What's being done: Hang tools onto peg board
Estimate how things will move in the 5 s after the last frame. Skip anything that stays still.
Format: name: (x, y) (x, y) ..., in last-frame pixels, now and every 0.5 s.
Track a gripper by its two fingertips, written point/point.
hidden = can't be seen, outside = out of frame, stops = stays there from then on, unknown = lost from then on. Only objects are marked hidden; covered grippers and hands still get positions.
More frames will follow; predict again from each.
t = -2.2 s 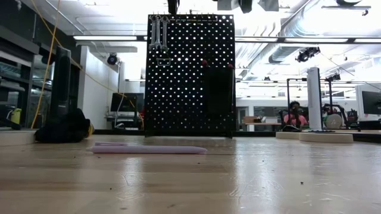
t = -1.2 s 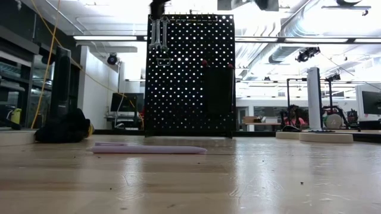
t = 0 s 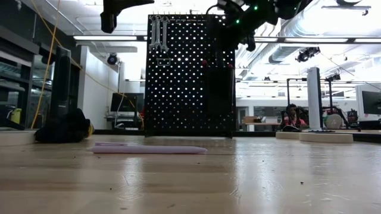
ratchet wrench with black handle: (219, 62) (192, 100) (171, 127) (164, 134) (164, 134) (165, 131) (166, 127) (171, 97) (182, 26) (150, 17) (162, 1)
robot's left gripper: outside outside (143, 9)/outside (136, 70)/(143, 58) (142, 115)/(149, 117) (137, 140)/(142, 142) (120, 136)/(122, 135) (153, 72)/(156, 66) (162, 4)/outside outside outside
robot's right gripper: (212, 49)/(214, 49) (210, 42)/(219, 45) (236, 22)/(245, 27) (236, 9)/(243, 18) (239, 4)/(246, 16) outside/(247, 12) outside/(249, 8) outside outside outside outside

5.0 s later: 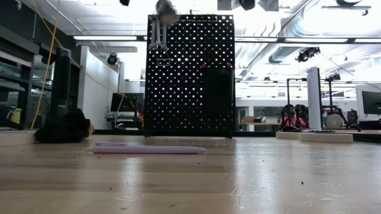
ratchet wrench with black handle: (162, 1) hidden hidden hidden (181, 113) (214, 135) (214, 135) (214, 135) (219, 114) (236, 37) (232, 21)
robot's left gripper: outside outside outside outside outside outside (152, 2)/(152, 2) outside outside outside outside
robot's right gripper: outside outside outside outside outside outside (198, 81)/(201, 87) (197, 128)/(197, 129) (207, 146)/(207, 145) (214, 37)/(215, 39) (232, 8)/(233, 9)

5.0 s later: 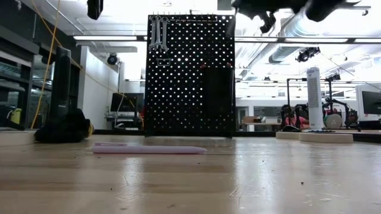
ratchet wrench with black handle: (232, 21) (219, 58) (220, 65) (216, 78) stops
pink pen: (148, 149) (148, 149) (148, 149) (148, 149) (148, 149) (148, 149) (148, 149) (147, 148) (148, 132) (163, 50) hidden
robot's left gripper: outside outside outside outside (124, 4)/(124, 4) (127, 31)/(128, 30) (119, 66)/(117, 58) (111, 132)/(102, 124) (102, 148)/(102, 147) (137, 37)/(137, 37) outside
robot's right gripper: (232, 8)/(233, 9) (215, 30)/(216, 31) (213, 43)/(221, 45) (213, 35)/(224, 36) (222, 9)/(234, 10) (227, 26)/(235, 44) (215, 41)/(218, 60) (223, 37)/(226, 55) (230, 33)/(232, 52) outside/(220, 12) outside

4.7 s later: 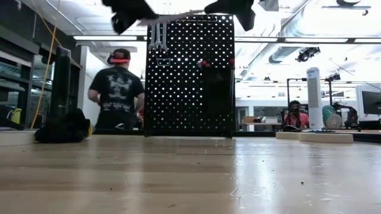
robot's left gripper: (158, 12)/(158, 12) outside outside outside outside outside outside outside outside outside outside
robot's right gripper: outside/(206, 9) outside outside outside outside outside outside outside outside outside outside

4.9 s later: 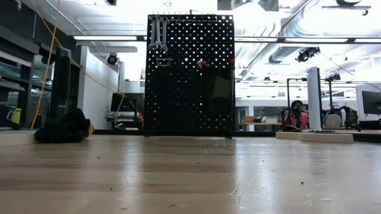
pink pen: hidden (230, 0) (234, 25) (223, 53) hidden hidden hidden hidden hidden hidden hidden
robot's left gripper: outside outside outside outside (127, 1)/outside (73, 75)/(84, 72) (15, 96)/(27, 96) (53, 87)/(66, 85) (60, 86)/(72, 84) (63, 85)/(75, 81) (60, 84)/(72, 80)
robot's right gripper: outside (223, 0)/(224, 1) (224, 25)/(225, 26) (215, 46)/(220, 49) (218, 23)/(228, 29) (233, 16)/(242, 25) (239, 25)/(248, 34) (245, 33)/(254, 43) (298, 74)/(314, 75) (289, 113)/(300, 112) (291, 145)/(299, 142)

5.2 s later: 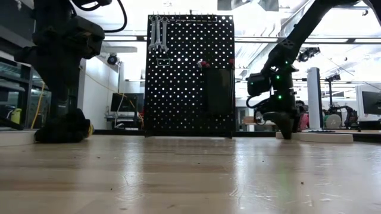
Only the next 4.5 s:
masking tape roll: (297, 136) (299, 106) (231, 19) (179, 4) (176, 0) (178, 0) (175, 0) (173, 0) (161, 5) (161, 19)
masking tape roll: (326, 138) (376, 143) (380, 144) stops
robot's left gripper: (59, 84)/(71, 79) (90, 55)/(98, 47) (125, 22)/(130, 10) (142, 13)/(148, 2) outside outside outside outside outside (154, 11)/(154, 7)
robot's right gripper: (293, 148)/(298, 145) (290, 109)/(292, 109) (223, 2)/(223, 6) outside outside outside outside outside outside outside

